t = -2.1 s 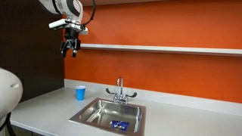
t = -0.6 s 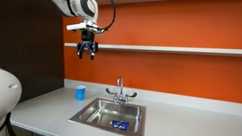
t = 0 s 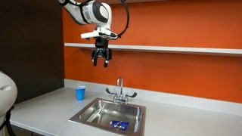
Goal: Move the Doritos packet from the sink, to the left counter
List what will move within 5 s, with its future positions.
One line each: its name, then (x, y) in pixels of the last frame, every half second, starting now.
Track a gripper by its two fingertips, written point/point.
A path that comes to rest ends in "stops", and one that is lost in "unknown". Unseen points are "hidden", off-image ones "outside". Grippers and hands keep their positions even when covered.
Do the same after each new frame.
gripper: (106, 67)/(96, 66) (112, 80)/(102, 78) (116, 93)/(106, 90) (117, 105)/(108, 101) (119, 115)/(109, 111) (120, 125)/(110, 120) (120, 126)/(110, 121) (120, 126)/(110, 121) (124, 125)/(114, 120) (126, 127)/(116, 123) (126, 130)/(117, 126)

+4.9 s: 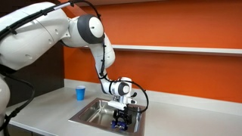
blue Doritos packet: (120, 125) (120, 125) (120, 126) (120, 126) (120, 126) (120, 125) (119, 123) (118, 119) (115, 112) (110, 108) (99, 106)
gripper: (126, 130)/(117, 126) (125, 131)/(115, 127) (122, 132)/(112, 128) (119, 134)/(114, 131) (117, 133)/(116, 132) (117, 132)/(117, 132) (118, 127)/(117, 127) (117, 121)/(117, 121) (115, 114)/(114, 114) (110, 110)/(109, 110) (99, 107)/(99, 107)

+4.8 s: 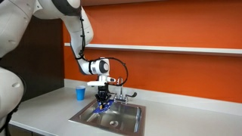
blue Doritos packet: (104, 106) (93, 105) (82, 106) (73, 106) (67, 108) (67, 109) stops
gripper: (103, 108)/(103, 108) (93, 106)/(93, 106) (83, 107)/(82, 107) (74, 107)/(73, 107) (69, 108)/(68, 108) (68, 110)/(67, 110) (71, 110)/(66, 110) (75, 107)/(63, 108) (77, 103)/(64, 105) (83, 99)/(70, 101) (94, 99)/(82, 100)

